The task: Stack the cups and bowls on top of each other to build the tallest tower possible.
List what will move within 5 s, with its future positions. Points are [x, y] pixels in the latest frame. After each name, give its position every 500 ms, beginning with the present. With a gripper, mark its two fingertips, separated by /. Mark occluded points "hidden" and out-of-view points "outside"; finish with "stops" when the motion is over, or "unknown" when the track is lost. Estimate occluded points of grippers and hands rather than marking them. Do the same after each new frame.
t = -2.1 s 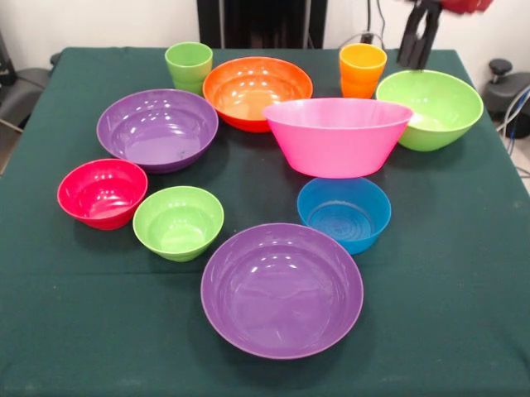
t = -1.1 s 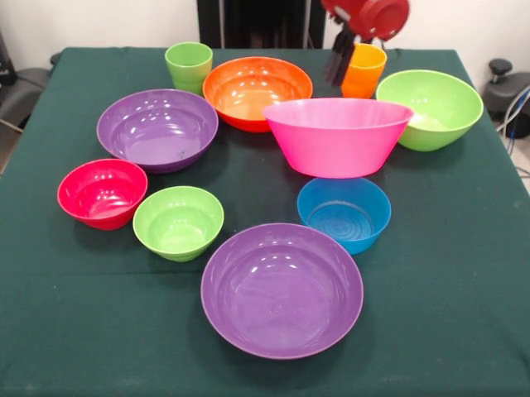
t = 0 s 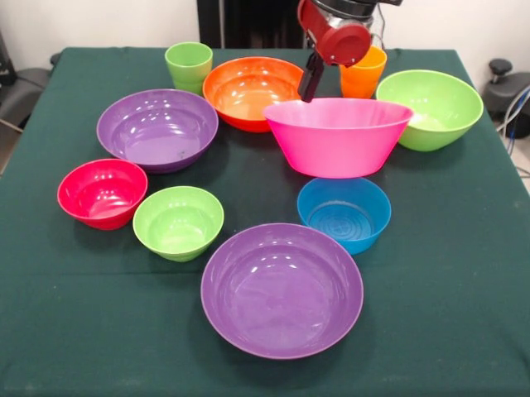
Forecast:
robot gripper: [302, 93]/[306, 100] [309, 90]/[314, 98] [307, 84]/[320, 111] [329, 88]/[344, 114] [346, 103]/[361, 128] [340, 111]/[355, 134] [344, 105]/[358, 129] [356, 87]/[372, 113] [365, 80]/[383, 105] [357, 84]/[375, 110] [347, 90]/[362, 116]

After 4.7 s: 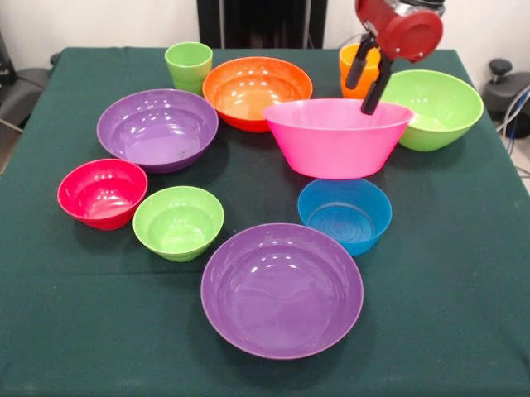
robot gripper: [350, 87]/[367, 112] [345, 92]/[359, 119] [345, 103]/[360, 130] [340, 113]/[356, 141] [316, 120]/[328, 148] [301, 130]/[312, 159] [315, 148]/[330, 177] [340, 157]/[359, 187] [361, 138]/[381, 167] [379, 113]/[403, 139] [358, 96]/[374, 122]

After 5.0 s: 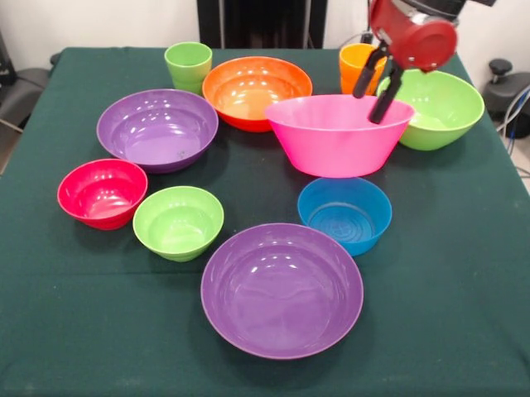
robot gripper: [358, 96]/[374, 122] [318, 90]/[326, 116] [312, 92]/[320, 117] [329, 91]/[337, 115] [340, 85]/[347, 110] [344, 79]/[352, 105] [341, 85]/[349, 112] [331, 102]/[339, 130] [326, 117]/[334, 147] [327, 131]/[335, 162] [340, 136]/[348, 167]

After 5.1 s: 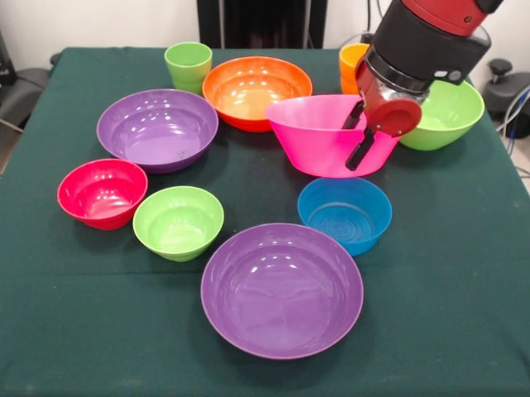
large pink bowl: [340, 134] [328, 140] [342, 143] [363, 132] [370, 120] [361, 123] [339, 141] [337, 153] [329, 157] [321, 162] [316, 167]
blue bowl: [344, 215] [349, 221] [350, 222] [350, 222] [350, 222] [350, 222] [350, 222] [350, 222] [350, 222] [353, 218] [359, 209]
robot gripper: [343, 136]/[351, 168] [351, 148]/[354, 156] [357, 144]/[361, 151] [367, 125]/[371, 131] [373, 109]/[376, 115] [360, 112]/[363, 118] [331, 130]/[334, 136] [329, 146]/[331, 152] [337, 161]/[340, 168] [347, 176]/[352, 183] [354, 189]/[359, 196]

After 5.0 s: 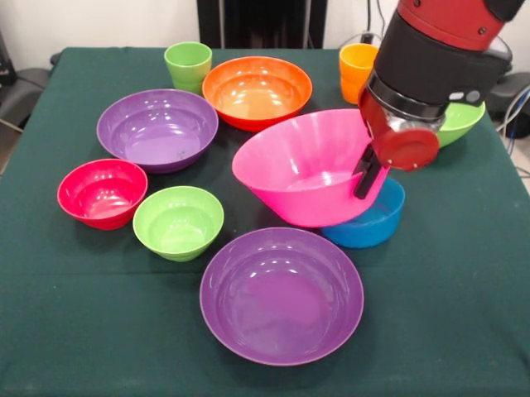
large pink bowl: [316, 167] [321, 173] [344, 170] [397, 172] [450, 170] [442, 164] [418, 160] [399, 165] [397, 158] [424, 153] [438, 176]
blue bowl: [359, 209] [364, 214] [369, 224] [395, 241] [403, 247] stops
robot gripper: [354, 189]/[359, 196] [370, 203]/[376, 210] [402, 197]/[409, 204] [446, 183]/[453, 190] [476, 167]/[483, 174] [458, 159]/[463, 166] [436, 156]/[441, 163] [412, 166]/[416, 173] [396, 168]/[399, 175] [408, 172]/[410, 179] [419, 200]/[421, 207]

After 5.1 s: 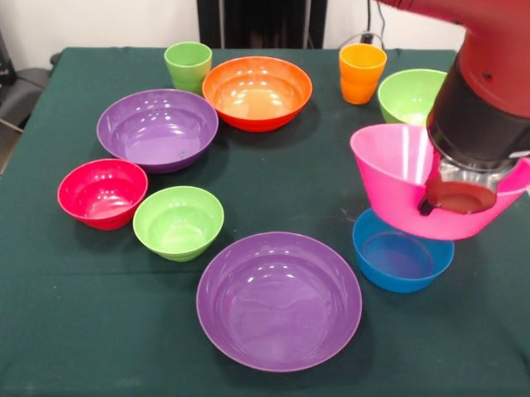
large pink bowl: [441, 180] [425, 183] [425, 173] [408, 176] [404, 177] [429, 176] [449, 191] [438, 198] [421, 194] [415, 192] [405, 195]
blue bowl: [403, 247] [403, 247] [403, 247] [403, 247] [403, 247] [403, 247] [403, 247] [407, 248] [423, 251] [430, 252] [430, 252]
robot gripper: [422, 205]/[423, 213] [403, 208]/[405, 216] [399, 196]/[400, 203] [379, 200]/[379, 207] [370, 205]/[371, 212] [397, 207]/[399, 214] [431, 227]/[434, 234] [425, 236]/[428, 243] [402, 232]/[404, 240] [401, 230]/[403, 237] [388, 234]/[390, 241]

